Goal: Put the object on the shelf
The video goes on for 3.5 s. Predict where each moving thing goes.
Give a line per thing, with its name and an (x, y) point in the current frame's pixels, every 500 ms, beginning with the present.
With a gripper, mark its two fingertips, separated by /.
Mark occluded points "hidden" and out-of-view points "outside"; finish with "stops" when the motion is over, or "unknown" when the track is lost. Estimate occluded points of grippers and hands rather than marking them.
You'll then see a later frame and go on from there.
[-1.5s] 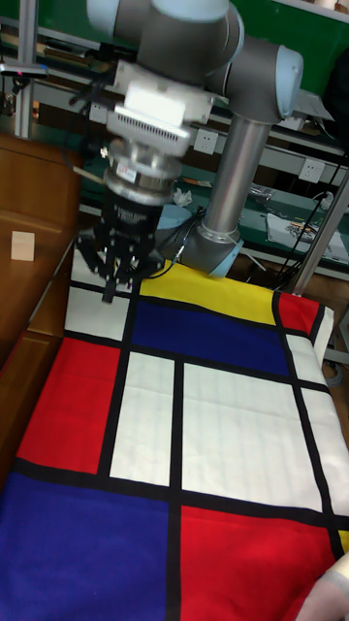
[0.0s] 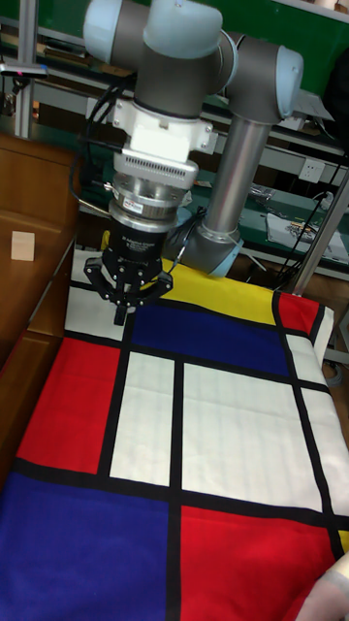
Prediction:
black two-finger gripper: (116, 324)/(121, 325) (124, 352)/(128, 353) (133, 380)/(136, 381) (137, 391)/(141, 392) (140, 390)/(144, 391) (138, 387)/(142, 388) (135, 381)/(139, 383) (132, 376)/(136, 378)

